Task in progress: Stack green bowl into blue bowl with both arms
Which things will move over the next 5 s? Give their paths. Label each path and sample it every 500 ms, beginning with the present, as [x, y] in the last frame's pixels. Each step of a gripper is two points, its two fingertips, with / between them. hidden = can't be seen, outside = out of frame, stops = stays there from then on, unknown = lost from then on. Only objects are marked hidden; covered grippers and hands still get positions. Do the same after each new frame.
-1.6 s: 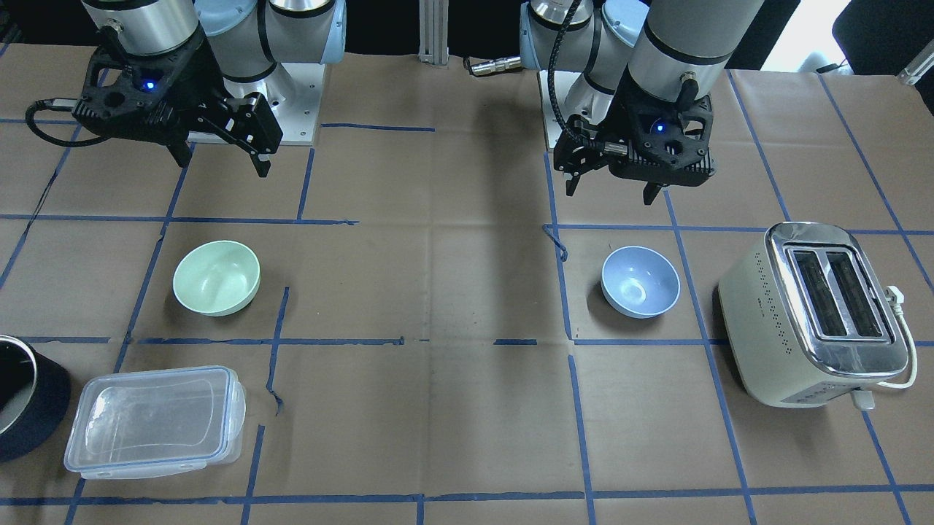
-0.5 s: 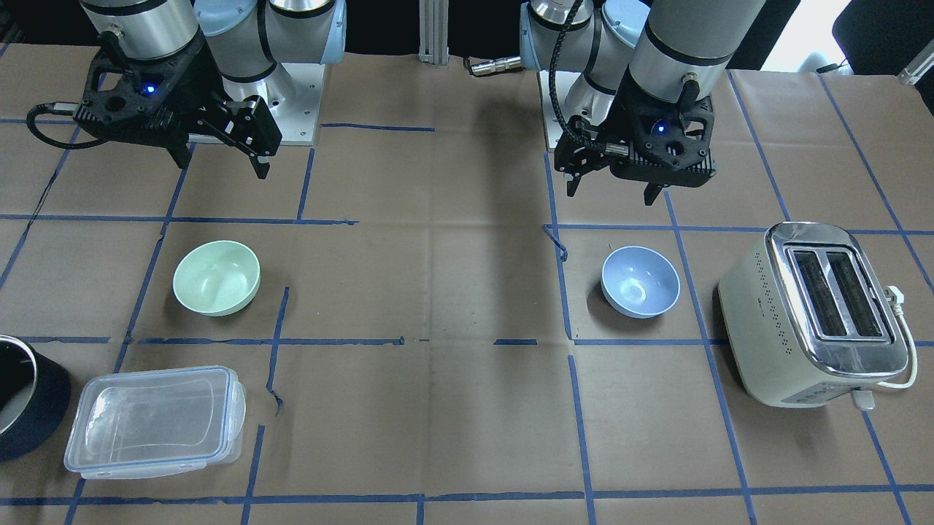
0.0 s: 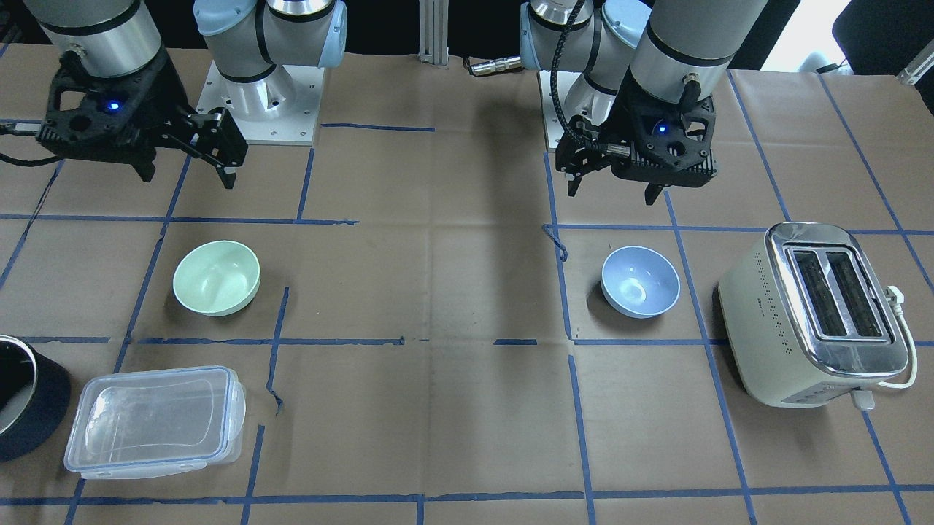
green bowl: [216, 279] [216, 279] [216, 279] [216, 279] [216, 279] [216, 279] [213, 281] [210, 284] [196, 277] [164, 252] [155, 235]
blue bowl: [641, 283] [641, 283] [641, 283] [641, 283] [641, 283] [641, 283] [639, 284] [636, 285] [606, 295] [527, 318] [459, 325]
robot's left gripper: [645, 199]/[574, 191] [644, 199]/[574, 192] [649, 202]/[579, 195] [645, 218]/[581, 213] [644, 237]/[586, 235] [624, 262]/[573, 261] [620, 274]/[574, 273] [601, 278]/[592, 278] [582, 292]/[579, 292] [493, 319]/[490, 319] [413, 322]/[410, 322]
robot's right gripper: [227, 184]/[152, 177] [127, 185]/[49, 181] [121, 202]/[52, 199] [156, 243]/[94, 239] [184, 274]/[129, 271] [199, 279]/[147, 275] [200, 279]/[152, 276] [184, 280]/[172, 280] [161, 280]/[159, 280] [121, 254]/[118, 254] [106, 230]/[103, 229]

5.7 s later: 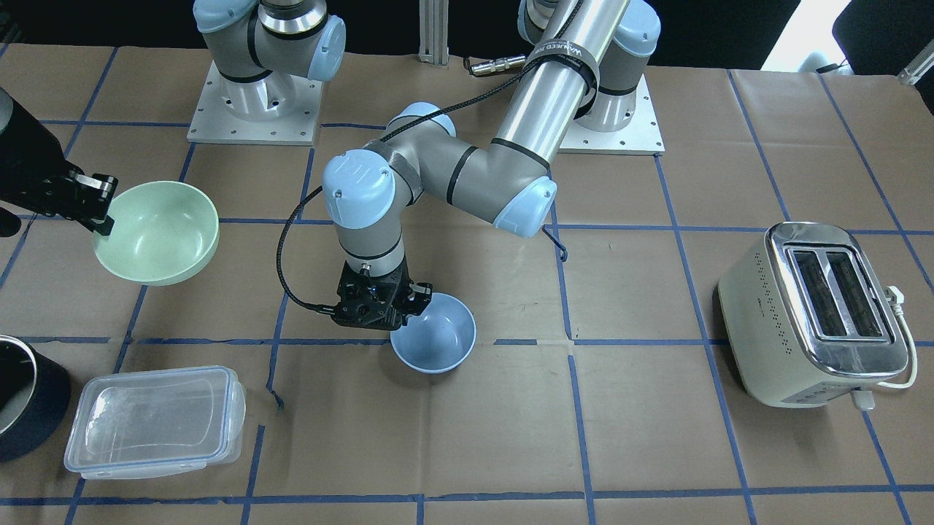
green bowl: [156, 233] [195, 243] [234, 253] [273, 263] [327, 283] [384, 305] [435, 326] stops
robot's left gripper: [402, 320]/[386, 319] [446, 293]/[388, 288] [561, 230]/[495, 224] [631, 193]/[563, 188] [649, 211]/[579, 206] [649, 210]/[579, 205] [650, 206]/[580, 201] stops
robot's right gripper: [107, 228]/[104, 228] [108, 228]/[105, 228] [117, 232]/[114, 232] [213, 252]/[210, 252] [347, 258]/[344, 257] [390, 292]/[388, 291] [395, 312]/[393, 311] [398, 318]/[391, 316] [411, 323]/[370, 311] [381, 270]/[316, 257] [272, 199]/[200, 189]

